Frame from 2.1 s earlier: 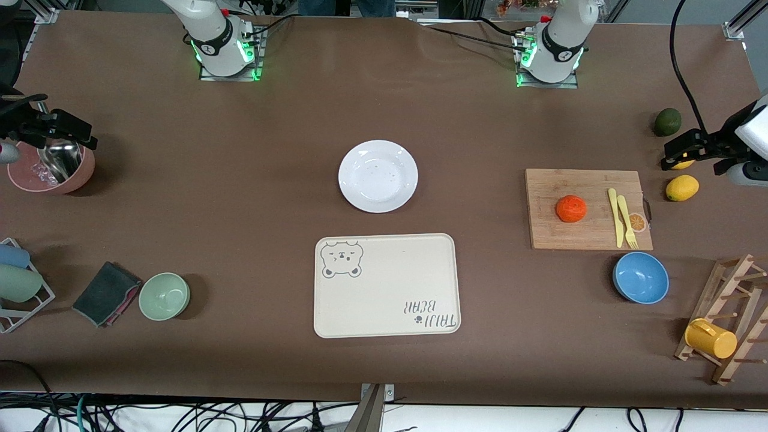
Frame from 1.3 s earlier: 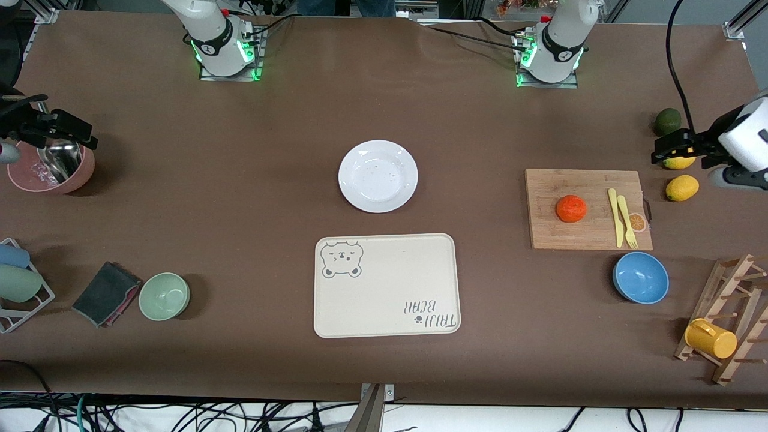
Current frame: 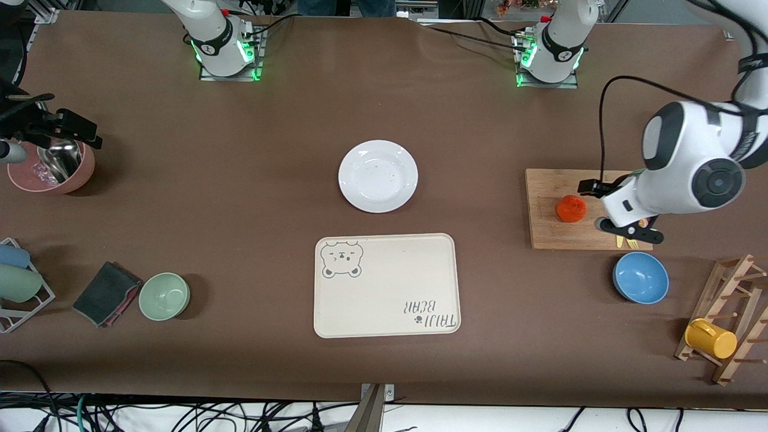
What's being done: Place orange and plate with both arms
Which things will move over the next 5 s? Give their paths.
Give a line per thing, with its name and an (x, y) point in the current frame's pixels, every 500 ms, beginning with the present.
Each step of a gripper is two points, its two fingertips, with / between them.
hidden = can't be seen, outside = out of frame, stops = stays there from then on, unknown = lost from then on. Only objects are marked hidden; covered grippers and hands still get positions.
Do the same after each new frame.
orange: (571, 209) (571, 209) (571, 209) (571, 209) (562, 208) (547, 208) (481, 183) (396, 146) (377, 155) (379, 174) (379, 178)
robot's left gripper: (583, 191)/(619, 200) (562, 204)/(594, 212) (561, 207)/(591, 213) (558, 206)/(585, 212) (559, 207)/(581, 212) (543, 207)/(565, 212) (467, 183)/(491, 183) (379, 146)/(402, 141) (361, 155)/(382, 149) (368, 178)/(388, 171) (368, 181)/(395, 170)
robot's right gripper: (51, 144)/(98, 145) (51, 144)/(98, 145) (51, 144)/(98, 145) (52, 144)/(98, 145) (52, 144)/(98, 145) (52, 144)/(98, 145) (52, 144)/(99, 144) (51, 143)/(98, 144) (52, 143)/(98, 144) (64, 138)/(109, 139) (127, 146)/(163, 143)

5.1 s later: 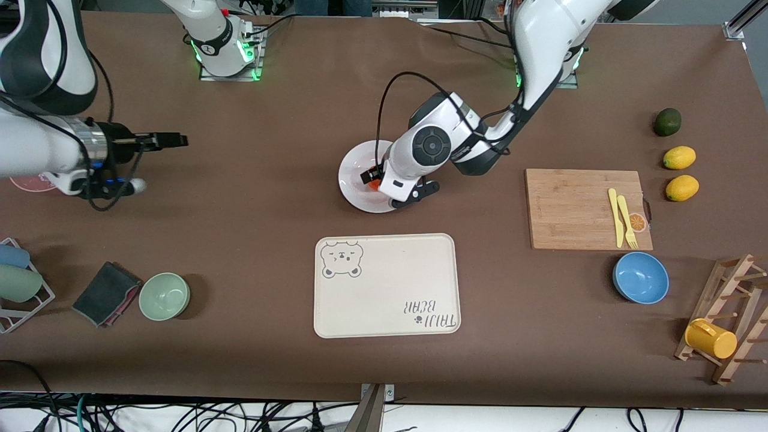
orange: (379, 178) (379, 178) (379, 178) (379, 178) (380, 182) (382, 190) (384, 199) (383, 240) (384, 279) (388, 288) (389, 289)
white plate: (378, 176) (378, 176) (378, 176) (378, 176) (379, 179) (380, 184) (382, 191) (382, 229) (384, 269) (388, 278) (389, 280)
robot's left gripper: (370, 175)/(400, 163) (442, 180)/(478, 166) (483, 188)/(521, 177) (522, 201)/(559, 188) (596, 207)/(638, 196) (638, 199)/(682, 191) (624, 205)/(668, 199) (638, 172)/(682, 170) (647, 155)/(693, 155) (650, 150)/(696, 150) (651, 149)/(698, 148)
robot's right gripper: (153, 144)/(186, 141) (239, 154)/(262, 151) (308, 171)/(329, 165) (332, 184)/(349, 179) (346, 183)/(358, 179) (353, 182)/(354, 181) (354, 194)/(355, 194) (354, 230)/(355, 229) (357, 268)/(358, 267) (359, 275)/(360, 275) (354, 276)/(369, 271)

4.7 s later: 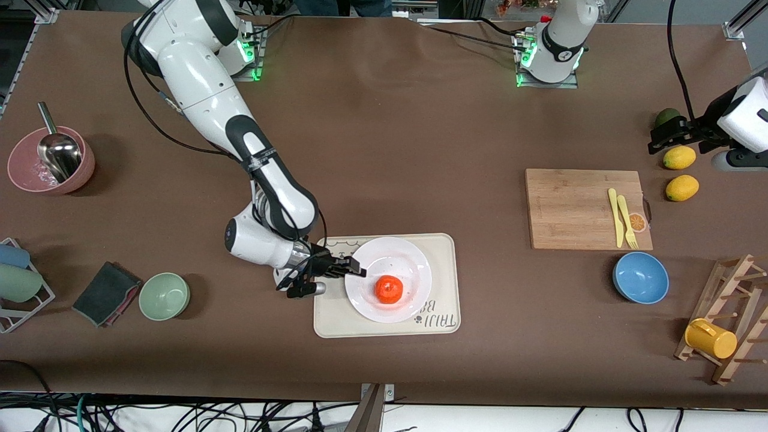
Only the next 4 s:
robot's right gripper: (358, 275)/(364, 274) (343, 280)/(366, 270) (319, 278)/(345, 262) (233, 253)/(263, 233) (155, 207)/(193, 187) (117, 164)/(156, 147) (143, 155)/(185, 149) (86, 160)/(128, 163) (75, 151)/(120, 153)

